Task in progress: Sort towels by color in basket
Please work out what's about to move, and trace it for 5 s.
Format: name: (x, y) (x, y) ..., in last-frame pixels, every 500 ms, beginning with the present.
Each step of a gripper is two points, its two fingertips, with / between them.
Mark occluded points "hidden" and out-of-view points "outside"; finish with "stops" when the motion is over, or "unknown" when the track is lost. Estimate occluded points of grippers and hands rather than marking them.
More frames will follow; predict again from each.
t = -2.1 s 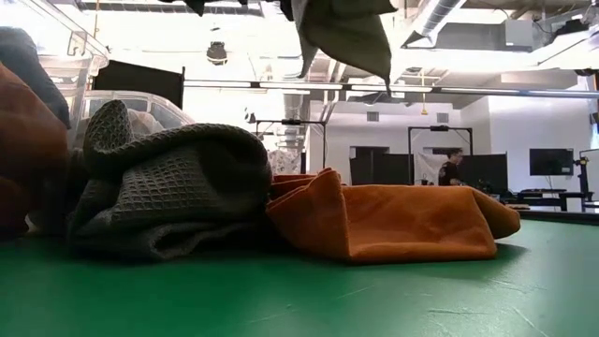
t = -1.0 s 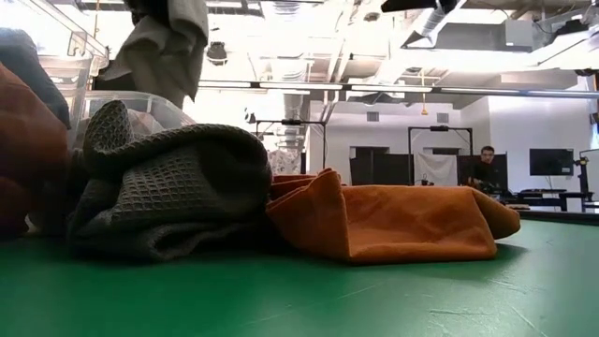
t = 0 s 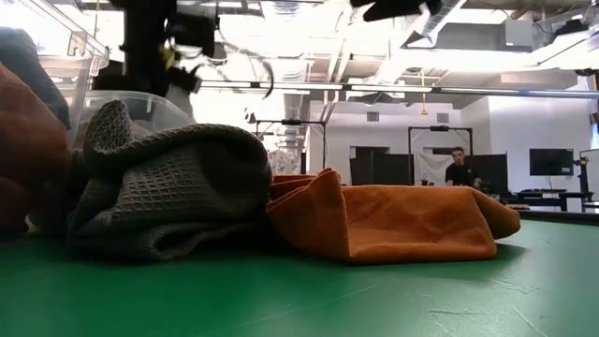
off-white towel: (146, 110) (147, 116) (147, 120) (146, 121) (145, 124) (143, 125) (142, 127) stops
robot's left gripper: (143, 141)/(142, 141) (109, 189)/(106, 189) (134, 135)/(120, 131) (143, 87)/(129, 79) (162, 127)/(150, 125) (141, 176)/(129, 179) (179, 99)/(171, 96) (143, 177)/(132, 181) (179, 106)/(173, 105) (146, 170)/(136, 173) (173, 133)/(165, 135)
robot's right gripper: (351, 6)/(364, 20) outside/(377, 4) stops

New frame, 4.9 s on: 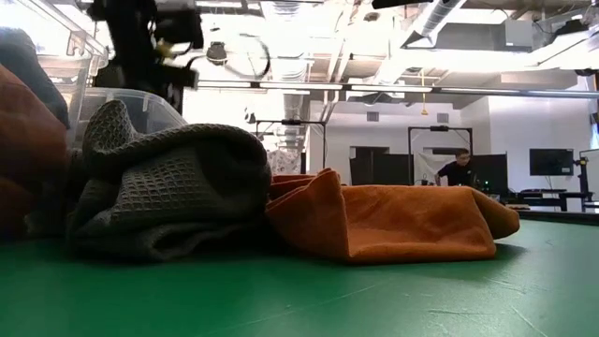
dark gray waffle towel: (169, 188) (169, 188) (169, 188) (169, 188) (169, 188) (169, 188) (179, 175) (203, 141) (227, 107) (245, 78) (253, 59)
robot's left gripper: (167, 148)/(159, 150) (136, 99)/(128, 96) (91, 172)/(79, 173) (115, 125)/(107, 123) (174, 83)/(170, 78) (188, 59)/(182, 52) (204, 52)/(203, 44) (208, 43)/(206, 34) (226, 20)/(214, 12) (242, 25)/(234, 12) (263, 1)/outside
robot's right gripper: outside/(374, 6) outside/(375, 6) outside/(375, 4) outside/(372, 9) (310, 58)/(324, 68) (241, 94)/(246, 112) (185, 180)/(200, 178) (197, 200)/(198, 199) (256, 44)/(257, 44) (257, 4)/(258, 5) outside

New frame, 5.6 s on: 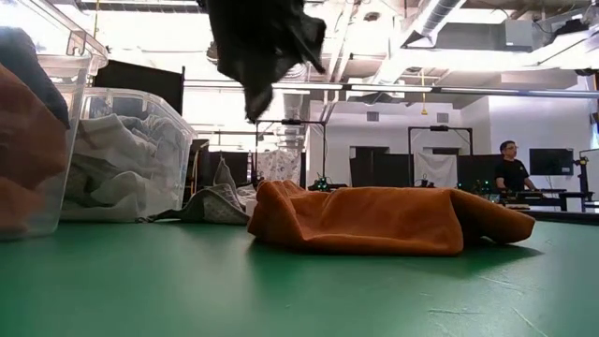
dark gray waffle towel: (262, 36) (175, 38) (88, 40) (17, 47) (10, 67) (15, 75) (22, 86) (29, 79) stops
clear bin of colored towels: (23, 124) (23, 124) (23, 124) (23, 124) (24, 124) (26, 123) (32, 122) stops
robot's right gripper: outside outside/(336, 0) (334, 38)/(347, 47) (338, 30)/(353, 38) (337, 31)/(353, 39) (337, 29)/(352, 37) (337, 25)/(353, 34) (339, 21)/(354, 30) (340, 20)/(356, 28) stops

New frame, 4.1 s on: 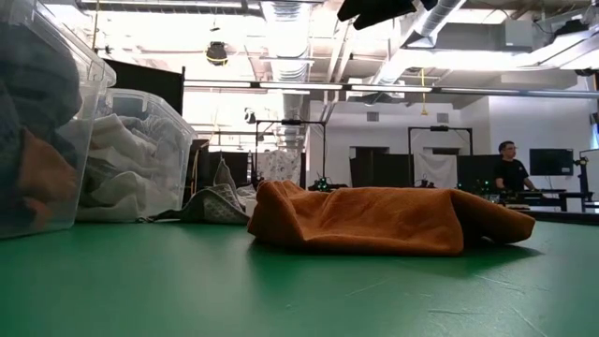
light gray waffle towel: (220, 201) (220, 201) (220, 201) (220, 201) (220, 201) (220, 207) (221, 206) (216, 150) (176, 100) (154, 39) (136, 24)
robot's left gripper: outside outside outside outside (210, 131)/(197, 133) (226, 195)/(209, 203) (219, 207)/(216, 208) (226, 63)/(226, 63) outside outside outside
robot's right gripper: (341, 19)/(356, 28) (342, 17)/(357, 26) (341, 18)/(356, 27) (345, 25)/(360, 33) (384, 90)/(395, 83) (383, 106)/(394, 99) (386, 88)/(398, 83) (402, 76)/(415, 71) (396, 72)/(410, 69) stops

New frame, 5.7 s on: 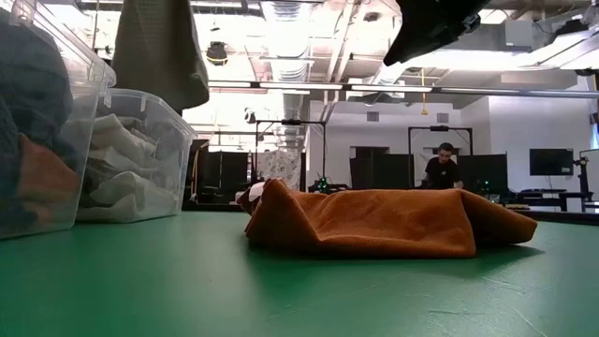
off-white towel: (139, 131) (138, 135) (137, 138) (135, 142) (131, 143) (127, 144) (123, 146) (121, 148) (120, 150) (139, 149) (146, 148)
light gray waffle towel: (159, 58) (152, 78) (144, 99) (138, 115) (137, 116) (135, 116) (133, 117) (130, 120) (126, 124) (145, 125) (152, 125)
clear bin of light towels: (113, 155) (113, 155) (113, 155) (112, 156) (109, 157) (105, 157) (103, 158) (101, 159) (100, 159) (127, 156) (136, 155)
robot's left gripper: outside (108, 28)/(108, 28) (113, 100)/(113, 100) (107, 161)/(107, 161) (105, 172)/(105, 172) (96, 131)/(84, 125) (134, 89)/(126, 81) (150, 119)/(141, 115) (117, 179)/(108, 182) (163, 178)/(150, 180) (170, 156)/(158, 155)
robot's right gripper: (385, 62)/(399, 60) (383, 62)/(397, 60) (379, 61)/(394, 60) (380, 60)/(395, 59) (379, 59)/(394, 58) (375, 55)/(390, 55) (375, 56)/(389, 56) (376, 52)/(390, 52) stops

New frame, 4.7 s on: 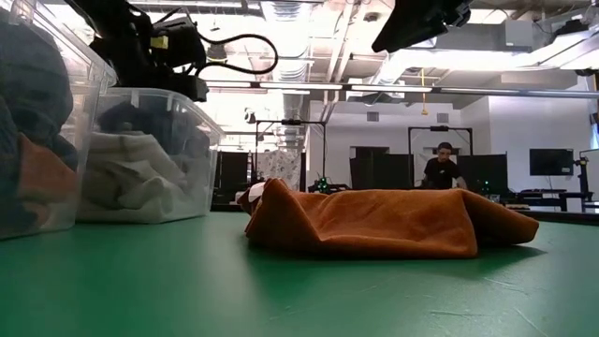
orange towel: (384, 221) (384, 221) (384, 221) (384, 221) (357, 216) (311, 204) (238, 161) (270, 95) (313, 67) (319, 39) (265, 11)
robot's left gripper: (186, 169)/(174, 170) (167, 133)/(154, 129) (173, 77)/(159, 61) (231, 33)/(218, 1) outside (237, 23)/(216, 2) (238, 29)/(216, 14) (234, 29)/(211, 17) (224, 38)/(219, 39) outside outside
robot's right gripper: (373, 48)/(387, 49) (373, 47)/(387, 49) (310, 76)/(321, 86) (303, 188)/(316, 189) (283, 228)/(291, 226) (258, 186)/(258, 187) (217, 100)/(218, 100) (248, 42)/(249, 43) (275, 1)/(276, 2) outside outside

